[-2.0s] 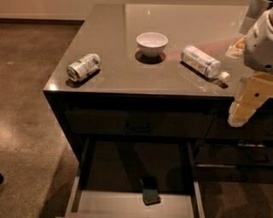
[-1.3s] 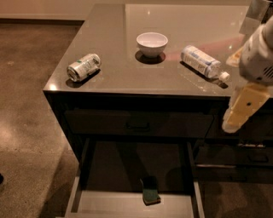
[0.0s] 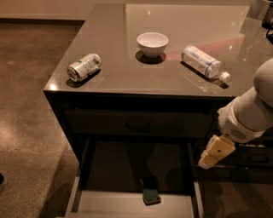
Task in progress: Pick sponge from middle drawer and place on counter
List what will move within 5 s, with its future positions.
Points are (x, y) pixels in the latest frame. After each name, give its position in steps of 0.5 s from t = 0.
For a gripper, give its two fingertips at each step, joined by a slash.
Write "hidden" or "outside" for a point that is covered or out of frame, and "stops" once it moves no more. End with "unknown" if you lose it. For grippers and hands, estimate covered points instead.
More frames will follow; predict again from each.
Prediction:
robot gripper with yellow fingers: (203, 166)/(219, 112) (185, 197)/(205, 149) (180, 206)/(201, 159) (173, 207)/(192, 163) (158, 215)/(174, 172) (146, 212)/(164, 172) (144, 212)/(163, 173) (138, 207)/(158, 171) (133, 198)/(154, 165) (135, 195)/(153, 168) (137, 191)/(153, 171)

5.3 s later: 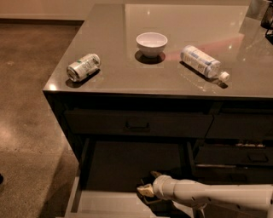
green and yellow sponge: (151, 190) (152, 189) (153, 184) (158, 180) (165, 179) (170, 172) (173, 152) (170, 126) (158, 103) (147, 80) (137, 69)
robot gripper with yellow fingers: (138, 189)/(152, 172) (141, 185)/(150, 171) (143, 180)/(149, 168) (147, 177)/(152, 164) (152, 179)/(155, 163) (157, 174)/(158, 155) (157, 153)/(158, 134) (153, 125)/(154, 107) (141, 99)/(144, 84) (130, 73)/(135, 61) (121, 61)/(127, 51)

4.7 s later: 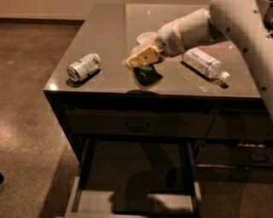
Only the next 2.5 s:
green and yellow sponge: (143, 73) (136, 69) (132, 67) (132, 67) (133, 70) (134, 73)
robot gripper with yellow fingers: (126, 64)/(131, 53) (119, 60)/(125, 50) (116, 58)/(122, 49) (116, 59)/(122, 49) (117, 60)/(126, 50) (118, 60)/(131, 50)

